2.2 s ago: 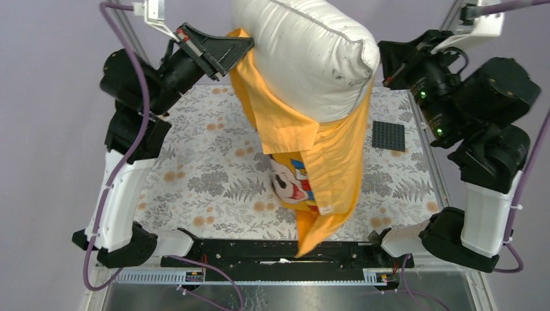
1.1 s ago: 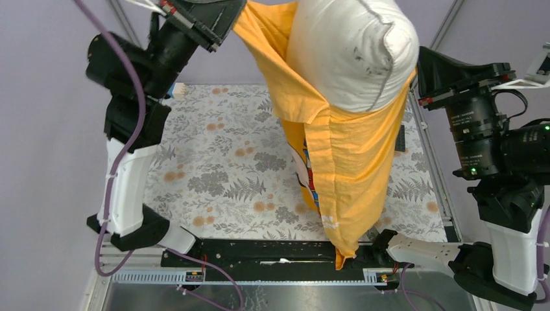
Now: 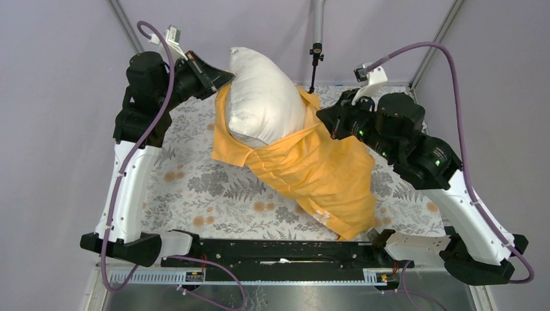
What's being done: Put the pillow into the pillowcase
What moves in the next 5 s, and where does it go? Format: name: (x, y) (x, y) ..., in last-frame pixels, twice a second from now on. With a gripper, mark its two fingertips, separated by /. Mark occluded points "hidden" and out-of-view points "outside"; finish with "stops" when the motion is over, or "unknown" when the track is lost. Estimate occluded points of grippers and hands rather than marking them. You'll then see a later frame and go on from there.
white pillow: (292, 133) (318, 127) (304, 123) (289, 119) (279, 119) (302, 143) (315, 155) (321, 156) (333, 148) (343, 134) (335, 147)
orange Mickey Mouse pillowcase: (308, 163) (330, 155) (315, 153) (300, 152) (290, 151) (317, 158) (331, 162) (336, 161) (350, 150) (357, 132) (344, 146)
black studded square plate: hidden (388, 135) hidden hidden hidden hidden (405, 133) (405, 133) hidden (405, 133) (405, 133)
robot's left gripper: (233, 74)/(233, 74) (267, 65)/(267, 65) (234, 1)/(234, 1) (234, 8)/(234, 8) (212, 34)/(212, 34) (232, 108)/(233, 108) (232, 149)/(233, 149) (251, 168)/(251, 168) (270, 174)/(270, 174) (280, 177)/(280, 177) (249, 179)/(250, 179)
robot's right gripper: (318, 111)/(318, 111) (345, 59)/(345, 59) (351, 53)/(351, 53) (362, 56)/(362, 56) (299, 120)/(299, 120) (282, 99)/(282, 99) (263, 97)/(263, 97) (269, 107)/(269, 107) (260, 106)/(260, 106) (248, 126)/(248, 126) (260, 160)/(260, 160)

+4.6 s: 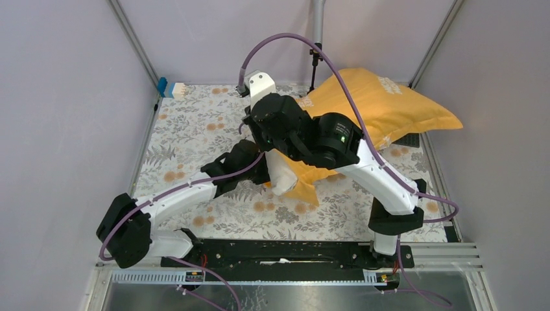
white pillow: (345, 129) (331, 153) (327, 157) (327, 157) (327, 157) (329, 157) (338, 157) stops
orange Mickey Mouse pillowcase: (358, 127) (339, 153) (330, 159) (330, 159) (330, 159) (331, 158) (339, 157) stops
robot's left gripper: (281, 176)/(281, 176) (240, 179)/(240, 179) (216, 173)/(223, 167) (227, 154)/(242, 139) (248, 151)/(248, 151) (251, 151)/(252, 151) (270, 144)/(270, 143) (254, 153)/(259, 149) (230, 172)/(237, 162) (250, 180)/(260, 172) (260, 178)/(264, 174)
robot's right gripper: (253, 129)/(253, 129) (256, 169)/(256, 169) (262, 189)/(268, 185) (249, 113)/(266, 108) (254, 133)/(270, 125) (261, 120)/(261, 120) (252, 120)/(252, 120) (242, 123)/(259, 117) (249, 173)/(268, 157) (257, 200)/(277, 187) (272, 215)/(286, 208)

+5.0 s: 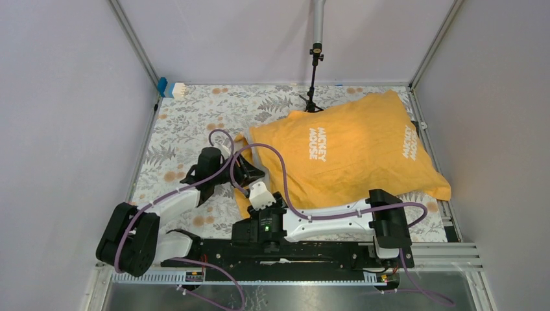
orange Mickey Mouse pillowcase: (340, 158) (342, 159) (342, 161) (341, 163) (341, 163) (341, 163) (335, 161) (331, 165) stops
robot's left gripper: (260, 178)/(264, 174) (265, 171)/(266, 170) (265, 170)/(266, 169) (236, 174)/(242, 167) (225, 183)/(234, 172) (225, 183)/(236, 170) (235, 173)/(244, 163) (254, 171)/(264, 164) (267, 176)/(274, 173) (263, 175)/(273, 171) (263, 172)/(275, 166)
robot's right gripper: (272, 215)/(286, 207) (273, 213)/(273, 213) (261, 231)/(268, 225) (249, 158)/(275, 147) (242, 153)/(259, 137) (262, 153)/(272, 143) (269, 139)/(270, 139) (270, 142)/(270, 142) stops

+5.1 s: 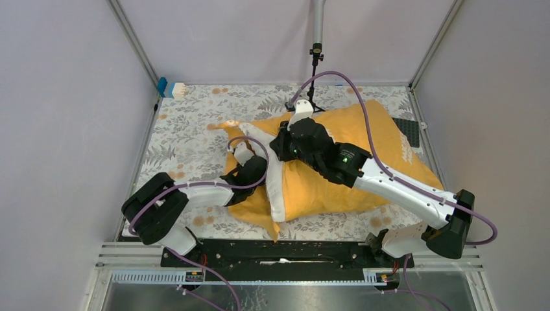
orange Mickey Mouse pillowcase: (332, 168) (335, 168) (333, 171) (342, 172) (342, 172) (342, 172) (342, 172) (341, 171) (339, 169) stops
robot's left gripper: (264, 171)/(273, 166) (267, 164)/(267, 164) (257, 182)/(257, 182) (253, 192)/(253, 192) (252, 198)/(257, 196) (255, 199)/(264, 195) (263, 200)/(268, 198) (239, 178)/(239, 178) (237, 179)/(237, 179) stops
robot's right gripper: (272, 144)/(272, 144) (277, 144)/(278, 144) (276, 146)/(276, 146) (278, 162)/(278, 162) (272, 166)/(273, 165) (272, 165)/(272, 165) (272, 165)/(272, 165) (276, 164)/(276, 164) (267, 170)/(275, 166) (234, 164)/(242, 158) (237, 167)/(245, 159)

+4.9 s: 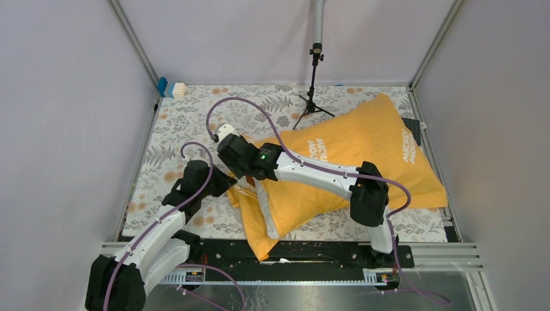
robot's left gripper: (235, 180)/(235, 180) (235, 181)/(235, 181) (235, 181)/(235, 180) (235, 180)/(235, 180) (234, 181)/(234, 180) (234, 181)/(234, 181) (234, 180)/(234, 180) (234, 179)/(234, 179) (234, 179)/(234, 179) (234, 178)/(234, 178) (234, 154)/(234, 154)
robot's right gripper: (237, 167)/(247, 158) (238, 171)/(249, 161) (244, 163)/(259, 151) (242, 163)/(255, 149) (234, 174)/(249, 162) (240, 201)/(257, 186) (243, 196)/(259, 181) (250, 172)/(266, 158) (248, 160)/(263, 145) (261, 154)/(262, 153) (264, 151)/(264, 151)

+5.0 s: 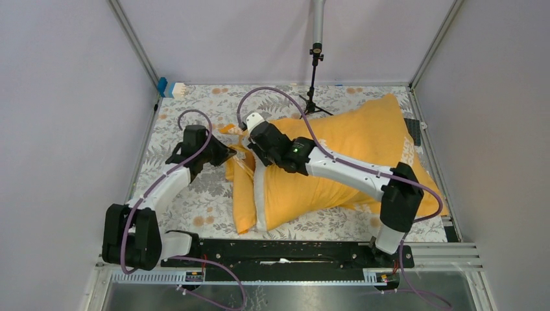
white pillow: (333, 162) (328, 160) (327, 160) (325, 161) (325, 162) (325, 162) (325, 162) (325, 162) (325, 162) (321, 159) (320, 157)
orange Mickey Mouse pillowcase: (333, 164) (328, 163) (327, 164) (325, 165) (325, 165) (325, 165) (325, 166) (325, 166) (325, 166) (322, 164) (321, 162)
robot's left gripper: (233, 151)/(234, 151) (223, 145)/(223, 145) (219, 150)/(219, 150) (226, 162)/(226, 162) (228, 161)/(228, 161) (228, 163)/(228, 163) (227, 168)/(227, 167) (225, 180)/(231, 175) (228, 190)/(233, 186) (237, 172)/(237, 172) (233, 175)/(233, 175)
robot's right gripper: (263, 153)/(263, 153) (257, 150)/(257, 150) (258, 141)/(259, 141) (241, 145)/(260, 135) (246, 190)/(266, 170) (242, 199)/(261, 179) (260, 194)/(263, 191) (256, 191)/(256, 191) (255, 191)/(255, 191) (248, 163)/(248, 163) (249, 161)/(249, 161)

